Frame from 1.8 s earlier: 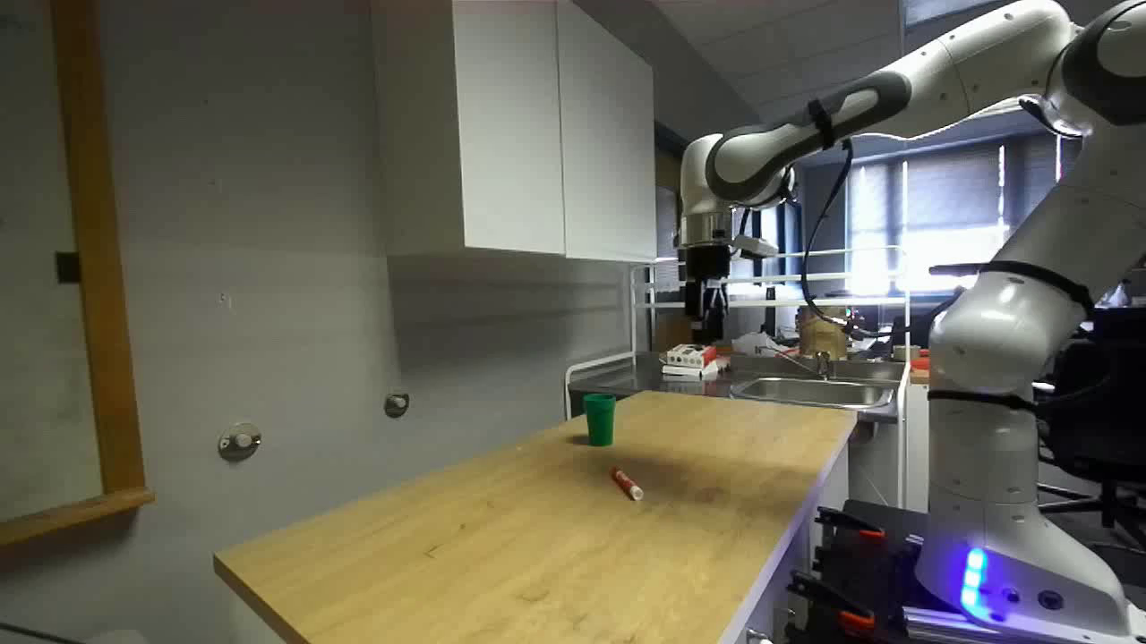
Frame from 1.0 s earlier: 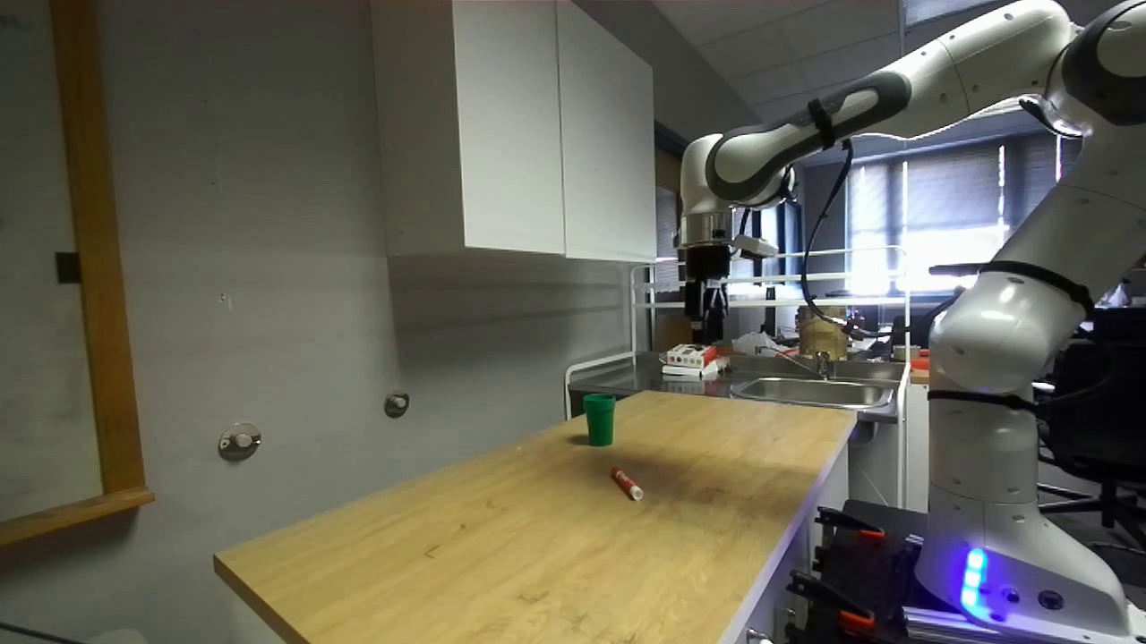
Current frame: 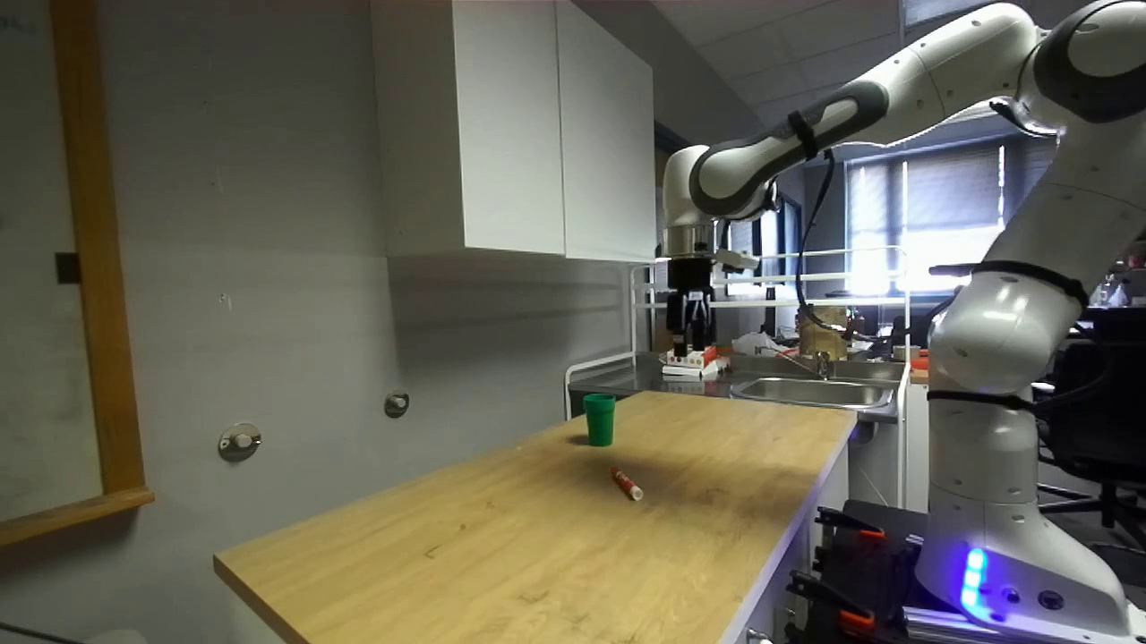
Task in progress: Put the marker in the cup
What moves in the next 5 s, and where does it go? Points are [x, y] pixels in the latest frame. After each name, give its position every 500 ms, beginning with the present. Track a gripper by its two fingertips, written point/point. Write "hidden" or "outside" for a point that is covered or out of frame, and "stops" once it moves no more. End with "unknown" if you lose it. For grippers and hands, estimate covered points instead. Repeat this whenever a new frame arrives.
red marker: [627, 483] [627, 483] [627, 483] [627, 483] [627, 483] [627, 483] [626, 483] [625, 475] [626, 459] [624, 418] [609, 355]
gripper: [697, 349]/[680, 355] [658, 388]/[638, 400] [625, 406]/[596, 415] [629, 433]/[595, 441] [636, 441]/[599, 449] [644, 463]/[606, 473] [637, 479]/[610, 487] [621, 481]/[615, 483] [618, 473]/[614, 474] [615, 432]/[612, 433] [592, 357]/[590, 358]

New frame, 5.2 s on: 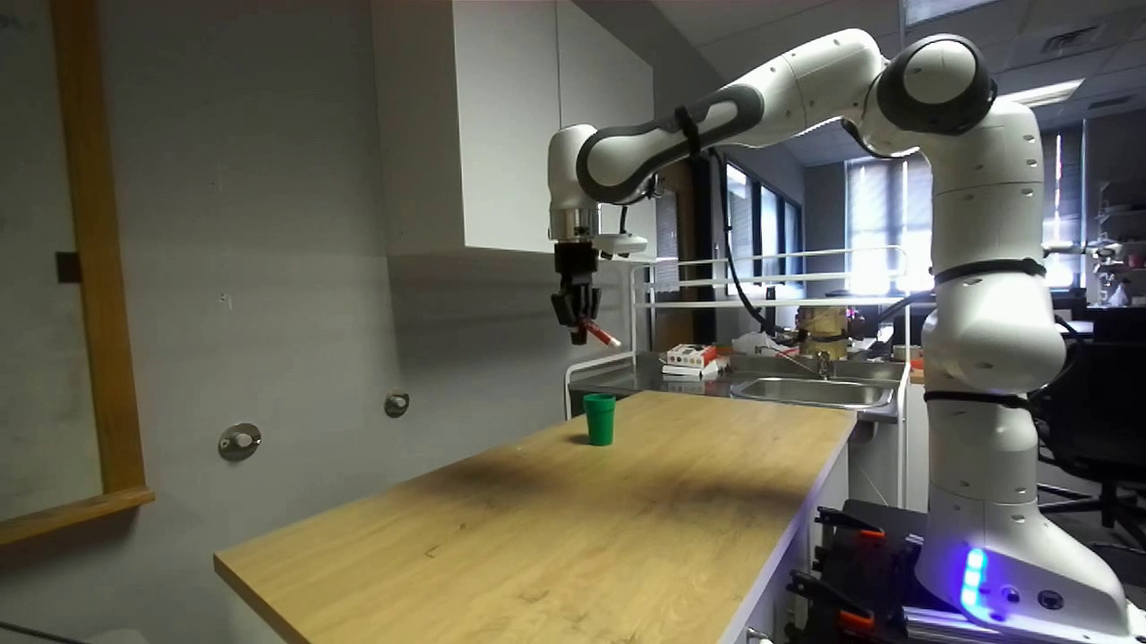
red marker: [600, 333] [583, 338] [580, 335] [578, 334] [576, 355] [573, 376] [574, 379] [574, 380] stops
gripper: [581, 343]/[578, 344] [565, 348]/[563, 349] [561, 339]/[560, 340] [562, 343]/[562, 344] [555, 375]/[554, 376] [556, 387]/[556, 387] [552, 379]/[552, 379] [556, 379]/[556, 379] [558, 390]/[558, 390] stops

